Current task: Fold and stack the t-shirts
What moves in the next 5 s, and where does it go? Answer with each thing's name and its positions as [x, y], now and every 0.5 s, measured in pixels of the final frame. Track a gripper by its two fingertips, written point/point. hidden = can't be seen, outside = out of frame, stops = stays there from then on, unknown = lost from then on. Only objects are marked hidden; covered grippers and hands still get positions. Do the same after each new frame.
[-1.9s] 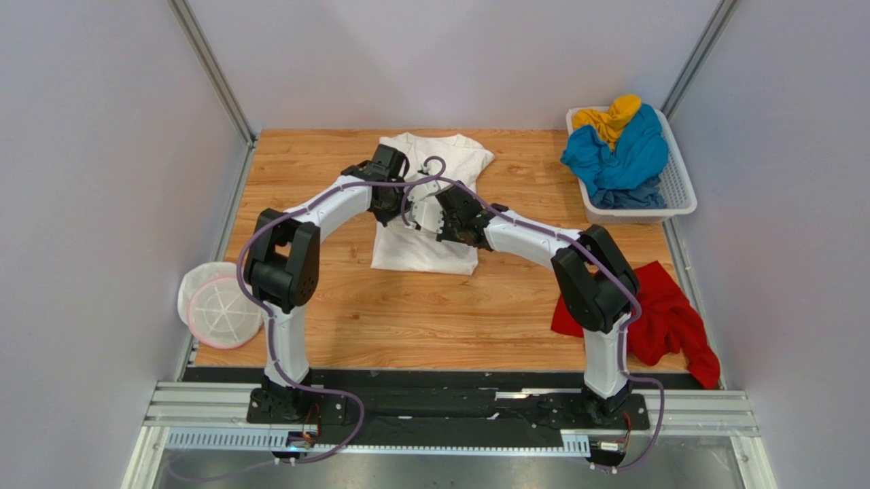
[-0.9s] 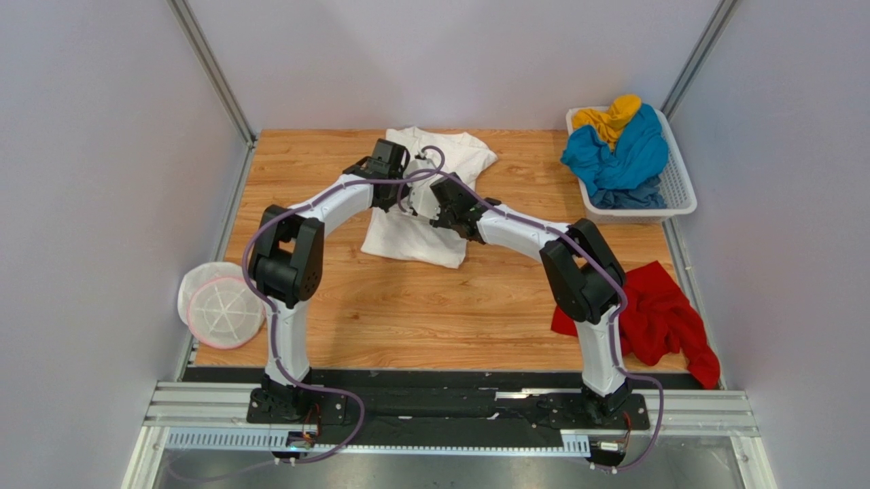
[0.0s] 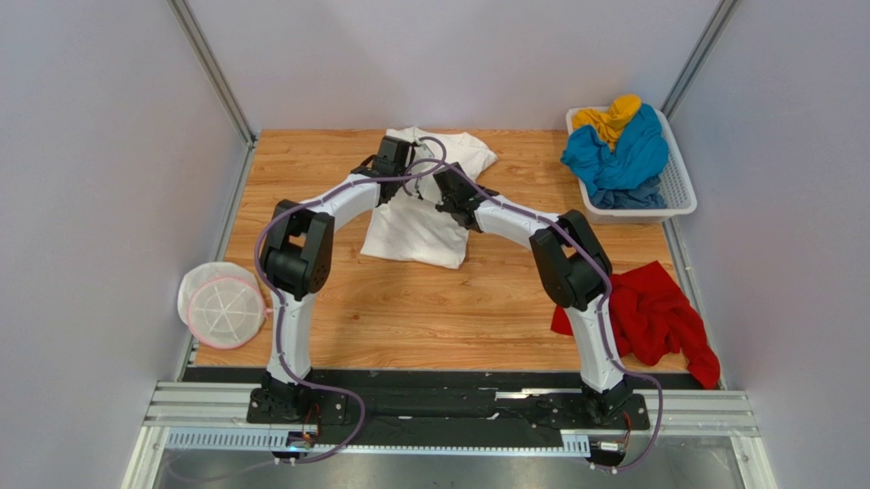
white t-shirt: [426, 198] [426, 198] [426, 198] [426, 198] [426, 198] [426, 198] [426, 198] [429, 200] [431, 218] [430, 234] [431, 227]
robot's left gripper: [379, 178]/[383, 183] [382, 156]/[387, 162] [367, 191]/[379, 208] [371, 244]/[379, 261] [372, 246]/[379, 261] [373, 248]/[380, 262] [375, 253]/[375, 254] [376, 260]/[376, 260] [377, 277]/[377, 277] [365, 296]/[365, 296] [379, 246]/[379, 246]
robot's right gripper: [475, 201]/[478, 191] [481, 197]/[487, 182] [489, 228]/[504, 203] [462, 276]/[470, 251] [458, 281]/[464, 259] [453, 275]/[458, 253] [453, 261]/[454, 257] [458, 263]/[458, 263] [459, 281]/[459, 281] [453, 305]/[453, 305] [462, 260]/[462, 260]

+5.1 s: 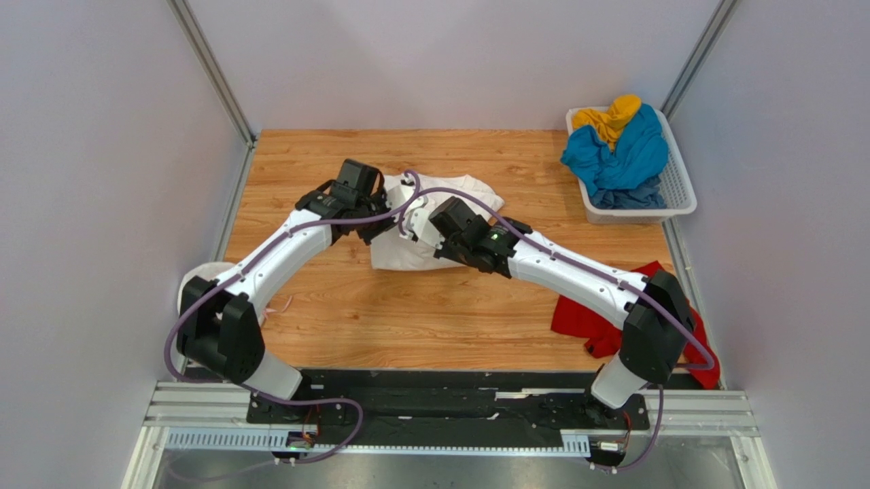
white t-shirt: [431, 224] [432, 219] [434, 212] [434, 207] [434, 204] stops
robot's left gripper: [384, 229]/[384, 229] [401, 186]/[401, 186] [404, 178]/[404, 178] [404, 173]/[404, 173] [397, 164]/[399, 166] [394, 167]/[395, 169] [384, 154]/[391, 162] [374, 189]/[393, 205] [377, 197]/[394, 202] [382, 202]/[398, 204] [389, 202]/[404, 200]
robot's right gripper: [469, 244]/[469, 244] [477, 214]/[477, 214] [478, 203]/[478, 203] [480, 199]/[480, 199] [485, 191]/[490, 178] [493, 185]/[500, 171] [502, 180]/[518, 161] [512, 200]/[536, 178] [498, 214]/[521, 191] [491, 219]/[513, 196] [490, 220]/[512, 196]

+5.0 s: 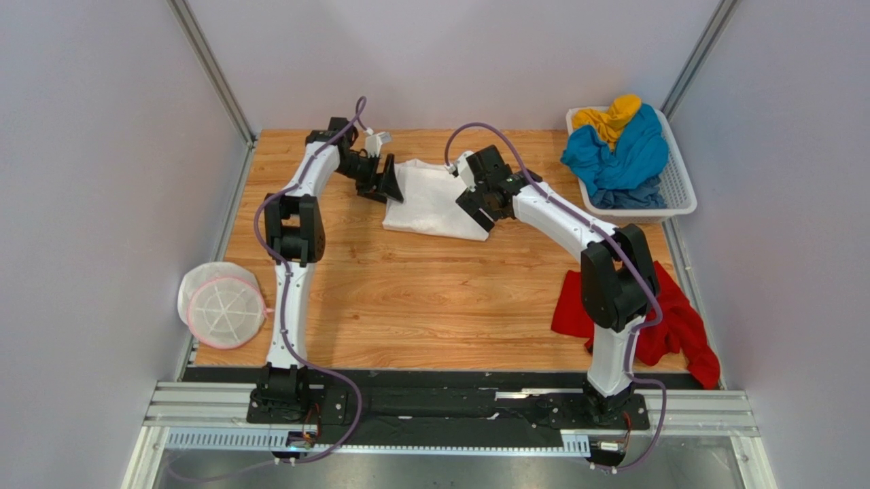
white t-shirt: [439, 200] [439, 200] [440, 200] [443, 204] [433, 205] [402, 205] [352, 197] [325, 186] [303, 179] [286, 178] [280, 177]
robot's left gripper: [389, 202]/[404, 200] [397, 205]/[413, 204] [403, 207]/[417, 206] [415, 214]/[416, 214] [408, 215]/[409, 215] [370, 214]/[371, 214] [312, 205]/[314, 206] [286, 182]/[287, 183] [258, 182]/[260, 182] [242, 184]/[244, 185] [239, 188]/[240, 189]
robot's right gripper: [490, 220]/[512, 196] [474, 201]/[495, 178] [469, 206]/[486, 183] [470, 207]/[487, 184] [481, 205]/[499, 181] [491, 209]/[509, 184] [496, 221]/[515, 196] [498, 227]/[516, 203] [499, 231]/[517, 206] stops

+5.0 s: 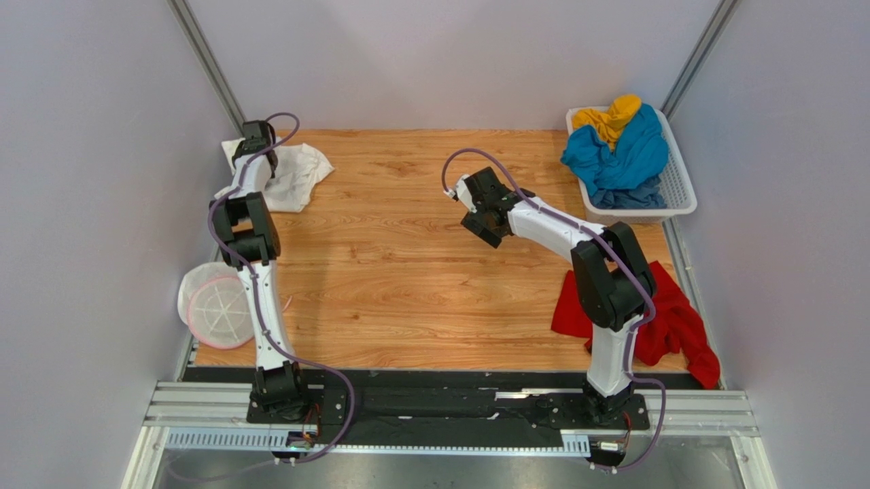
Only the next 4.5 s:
robot's left gripper: [239, 188]/[241, 188] [226, 181]/[242, 188] [210, 163]/[231, 170] [263, 166]/[297, 174] [309, 172]/[343, 184] [317, 188]/[349, 201] [319, 188]/[351, 200] [321, 187]/[354, 201] [326, 189]/[358, 204] [331, 195]/[362, 210]
robot's right gripper: [499, 235]/[516, 211] [497, 236]/[515, 212] [501, 235]/[520, 211] [516, 207]/[550, 187] [544, 190]/[586, 181] stops

